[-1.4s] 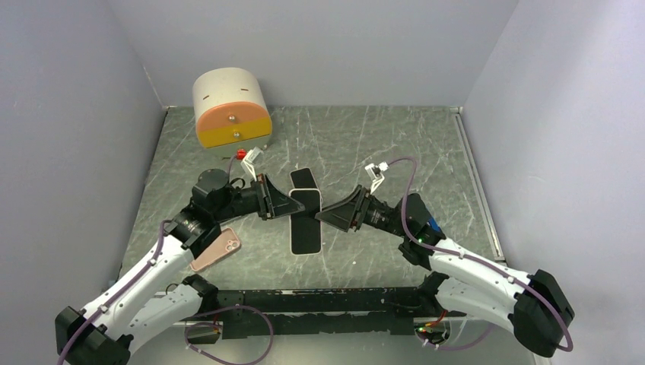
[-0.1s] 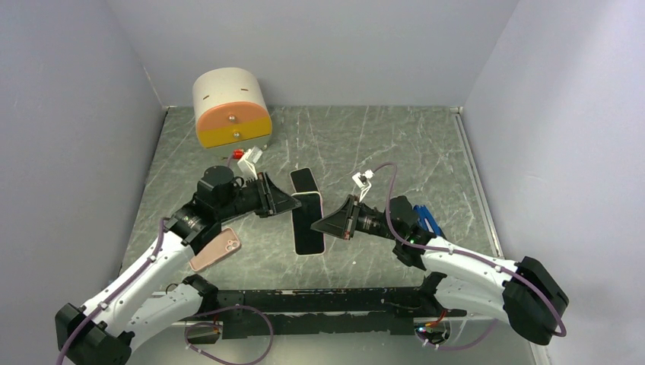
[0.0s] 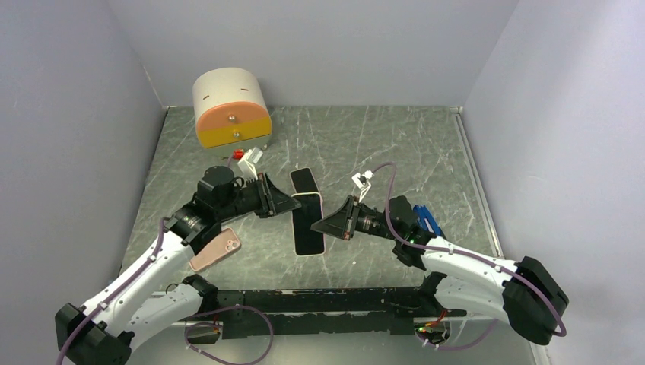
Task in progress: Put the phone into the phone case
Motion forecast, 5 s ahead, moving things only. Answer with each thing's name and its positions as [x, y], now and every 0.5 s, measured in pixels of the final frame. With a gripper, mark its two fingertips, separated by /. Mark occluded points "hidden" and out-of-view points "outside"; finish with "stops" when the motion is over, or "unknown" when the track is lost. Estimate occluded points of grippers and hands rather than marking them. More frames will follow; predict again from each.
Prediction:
phone in cream case: [307, 224] [321, 217] [334, 210] [346, 204] stops
pink phone case: [214, 250] [214, 250] [214, 250] [214, 250] [214, 250] [214, 250] [214, 250] [214, 250] [225, 253] [246, 250] [263, 240]
robot's left gripper: [297, 203]/[299, 203] [285, 213]/[300, 210] [272, 214]/[294, 213] [261, 221]/[287, 218] [240, 230]/[265, 217] [221, 237]/[241, 219] [233, 237]/[242, 230] [236, 239]/[241, 235] [246, 239]/[246, 239] [266, 224]/[266, 224] [279, 212]/[279, 212]
robot's right gripper: [312, 225]/[313, 225] [317, 221]/[318, 220] [343, 208]/[344, 208] [348, 204]/[350, 205] [348, 202]/[355, 205] [349, 188]/[371, 197] [350, 188]/[370, 198] [349, 186]/[369, 195] [346, 190]/[365, 197] [343, 195]/[362, 198] [343, 199]/[362, 202]

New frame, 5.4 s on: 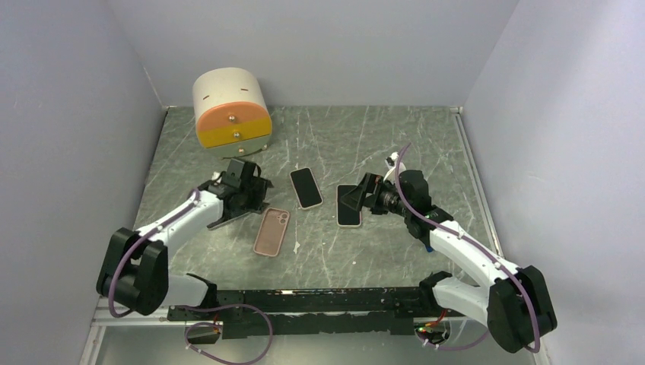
black phone: [227, 212] [227, 212] [227, 212] [227, 212] [227, 212] [228, 212] [228, 213] [231, 215] [237, 218] [244, 221] [247, 221]
robot's left gripper: [267, 202]/[271, 187] [249, 187]/[268, 179] [236, 183]/[261, 193] [221, 192]/[241, 207] [220, 202]/[234, 219] [220, 203]/[232, 220] [227, 203]/[237, 220] [231, 205]/[243, 217] [237, 203]/[252, 212] [240, 208]/[256, 215] [234, 211]/[245, 215]
robot's right gripper: [342, 198]/[360, 201] [343, 196]/[362, 198] [350, 193]/[371, 193] [353, 196]/[375, 195] [358, 201]/[382, 198] [358, 196]/[382, 192] [362, 195]/[385, 190] [363, 199]/[386, 194] [363, 201]/[385, 198] [364, 205]/[385, 203] [366, 206]/[386, 204]

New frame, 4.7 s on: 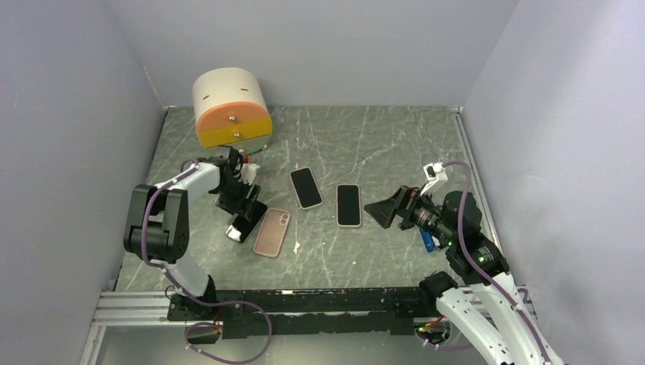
black phone: [247, 221] [247, 221] [247, 222] [245, 220] [242, 219] [243, 220] [246, 215] [256, 213] [267, 217] [274, 222] [273, 227]
robot's left gripper: [235, 214]/[250, 219] [231, 211]/[252, 219] [235, 215]/[256, 226] [235, 215]/[254, 227] [233, 214]/[250, 224] [236, 214]/[252, 223] [241, 211]/[258, 218] [248, 211]/[266, 217] [262, 217]/[281, 222] [267, 224]/[286, 228] [264, 229]/[284, 232]

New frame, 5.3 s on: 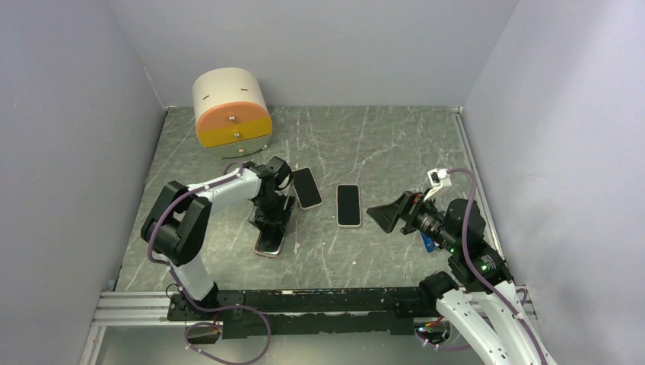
pink phone case: [272, 232] [272, 232] [272, 232] [272, 232] [272, 232] [277, 232] [287, 232] stops
black phone: [272, 230] [272, 231] [272, 231] [271, 232] [271, 232] [277, 232] [288, 231] stops
robot's left gripper: [264, 230]/[284, 234] [263, 231]/[285, 235] [262, 224]/[288, 229] [246, 207]/[272, 203] [249, 229]/[268, 221] [264, 236]/[281, 227] [272, 230]/[285, 223] [270, 232]/[279, 226] [271, 239]/[280, 233] [273, 238]/[280, 233] [278, 238]/[284, 234]
robot's right gripper: [368, 208]/[388, 206] [368, 210]/[387, 207] [365, 211]/[384, 209] [360, 212]/[376, 213] [346, 213]/[362, 215] [319, 224]/[336, 224] [308, 223]/[319, 222] [301, 229]/[310, 228] [298, 233]/[301, 233] stops

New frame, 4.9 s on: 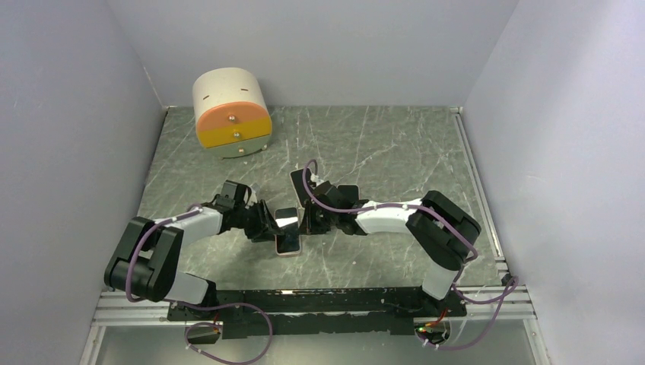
robot's left gripper: [277, 238]/[284, 234] [277, 238]/[284, 234] [276, 240]/[285, 234] [275, 237]/[284, 231] [275, 236]/[282, 231] [278, 241]/[284, 236] [279, 248]/[284, 243] [279, 252]/[283, 248] [278, 253]/[283, 248] [277, 254]/[284, 247] [270, 217]/[285, 206]
robot's right gripper: [298, 232]/[298, 232] [299, 232]/[300, 231] [297, 231]/[300, 231] [296, 236]/[307, 234] [285, 233]/[304, 231] [282, 227]/[299, 229] [281, 223]/[294, 228] [278, 228]/[290, 233] [286, 236]/[289, 237] [289, 236]/[290, 236] [298, 224]/[299, 223]

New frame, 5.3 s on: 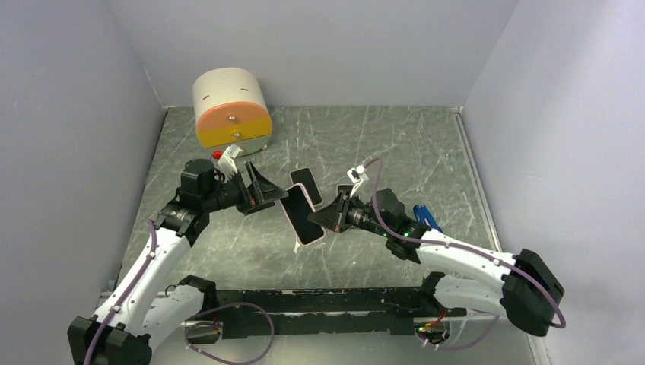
robot's left gripper: [274, 202]/[287, 193] [284, 193]/[289, 186] [288, 188]/[289, 187] [285, 190]/[288, 188] [295, 196]/[297, 192] [300, 196]/[300, 196] [304, 213]/[305, 213] [306, 216]/[306, 216] [306, 216]/[306, 216] [304, 219]/[304, 219] [298, 209]/[299, 209]
robot's right gripper: [309, 216]/[310, 216] [310, 209]/[311, 209] [309, 210]/[309, 209] [306, 210]/[307, 210] [307, 206]/[307, 205] [308, 206]/[309, 205] [312, 194]/[318, 188] [308, 199]/[311, 196] [312, 199]/[312, 199] [312, 202]/[313, 202] [309, 210]/[314, 207]

